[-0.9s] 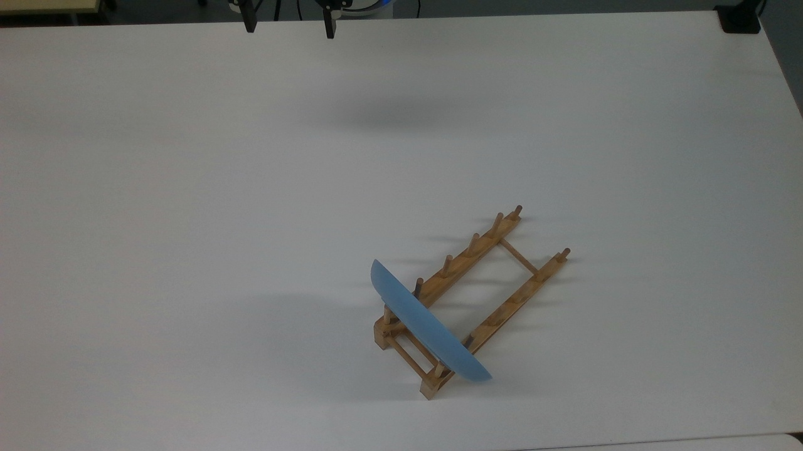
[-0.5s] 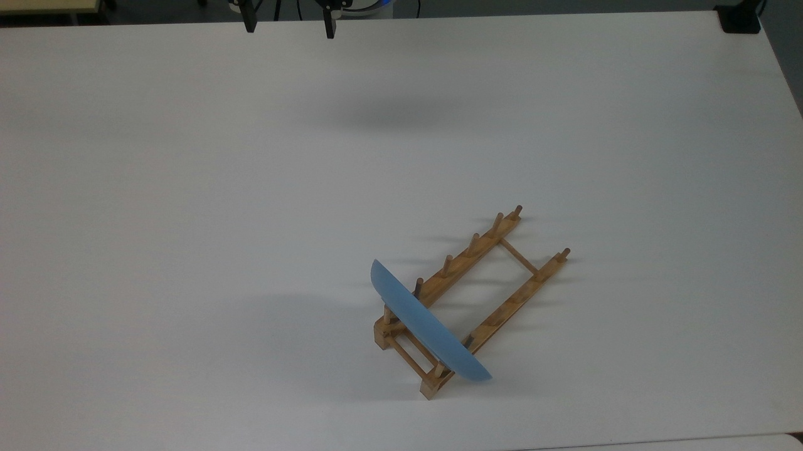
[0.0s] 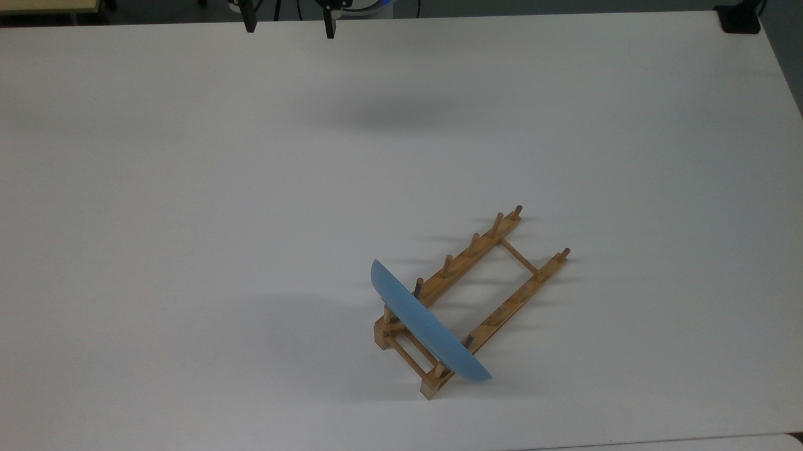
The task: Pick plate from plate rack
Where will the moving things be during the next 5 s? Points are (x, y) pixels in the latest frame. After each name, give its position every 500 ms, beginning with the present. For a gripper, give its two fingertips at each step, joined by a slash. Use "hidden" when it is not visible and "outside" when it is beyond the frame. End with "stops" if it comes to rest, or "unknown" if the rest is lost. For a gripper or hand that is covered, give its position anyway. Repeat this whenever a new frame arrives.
blue plate: (429, 322) (429, 322) (429, 322) (429, 322) (429, 322) (429, 322) (430, 323) (430, 325) (428, 330) (398, 309) (350, 214)
wooden plate rack: (470, 298) (470, 298) (470, 298) (470, 298) (470, 298) (470, 298) (470, 298) (473, 301) (482, 312) (487, 317) (487, 317)
gripper: (257, 30)/(329, 36) (256, 30)/(329, 35) (248, 41)/(323, 33) (224, 96)/(306, 91) (294, 182)/(376, 184) (330, 244)/(403, 252) (350, 273)/(418, 283) (375, 287)/(398, 290) (374, 289)/(380, 290) (340, 260)/(347, 262) (282, 175)/(288, 176)

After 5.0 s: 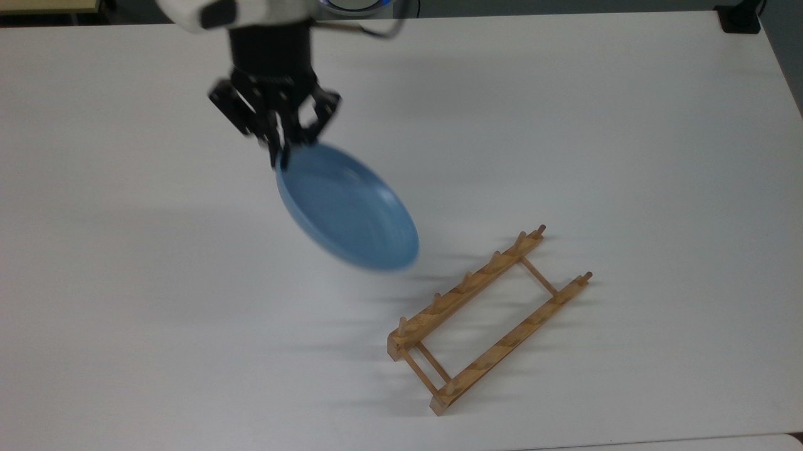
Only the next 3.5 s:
blue plate: (348, 207) (344, 89) (336, 109) (333, 134) (333, 148) stops
gripper: (280, 168)/(286, 169) (275, 76)/(280, 74) (277, 111)/(281, 109) (277, 140)/(280, 138) (270, 150)/(290, 143) (230, 131)/(284, 123) (252, 12)/(316, 16) outside

